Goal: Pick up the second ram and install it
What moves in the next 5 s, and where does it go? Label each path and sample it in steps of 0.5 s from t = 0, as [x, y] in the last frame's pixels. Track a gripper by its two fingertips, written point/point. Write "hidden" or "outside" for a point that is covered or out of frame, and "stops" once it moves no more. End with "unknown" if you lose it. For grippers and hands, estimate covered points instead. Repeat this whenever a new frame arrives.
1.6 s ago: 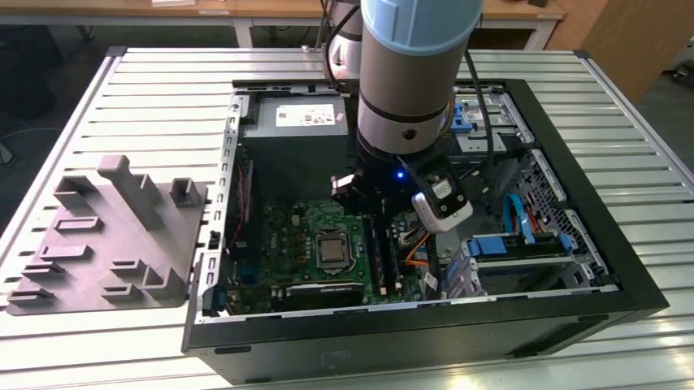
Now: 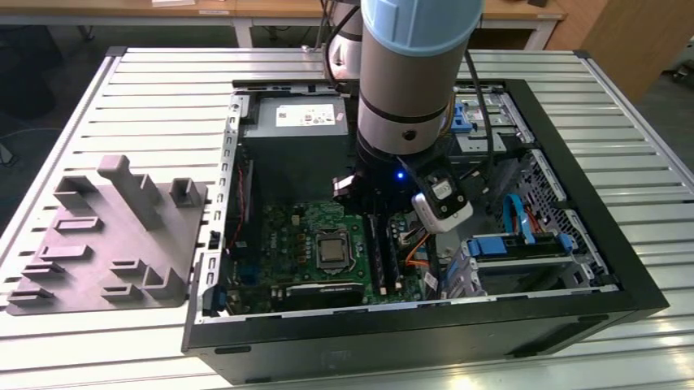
gripper: [384, 228]/[384, 228] [384, 228]/[384, 228] [384, 226]/[383, 226] [383, 223]/[383, 223] [381, 216]/[381, 216] [380, 212]/[380, 212] stops

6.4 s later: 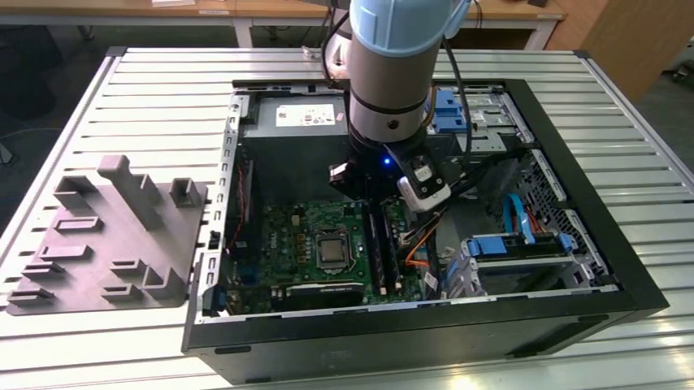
gripper: [376, 213]/[376, 213] [376, 214]/[376, 214] [376, 214]/[376, 214] [377, 211]/[376, 211] [377, 208]/[377, 208] [378, 211]/[378, 211] [379, 219]/[379, 219] [380, 227]/[380, 227] [382, 235]/[382, 235] [383, 242]/[383, 242] [384, 250]/[384, 250]

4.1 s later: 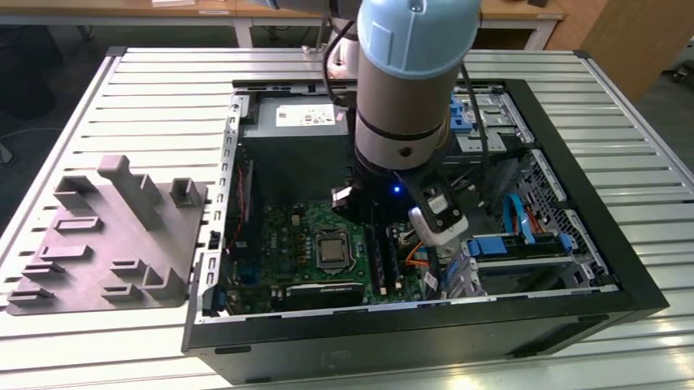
gripper: [382, 237]/[382, 237] [383, 244]/[383, 244] [385, 252]/[384, 252] [386, 259]/[386, 259] [386, 261]/[386, 261] [386, 265]/[386, 265] stops

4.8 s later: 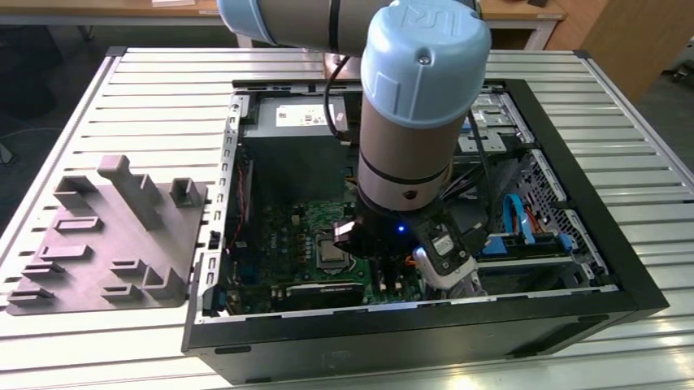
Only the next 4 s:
gripper: [385, 269]/[385, 269] [385, 269]/[385, 269] [386, 264]/[386, 264] [388, 256]/[388, 256] [388, 254]/[388, 254] [386, 244]/[386, 244] [384, 234]/[384, 234] stops

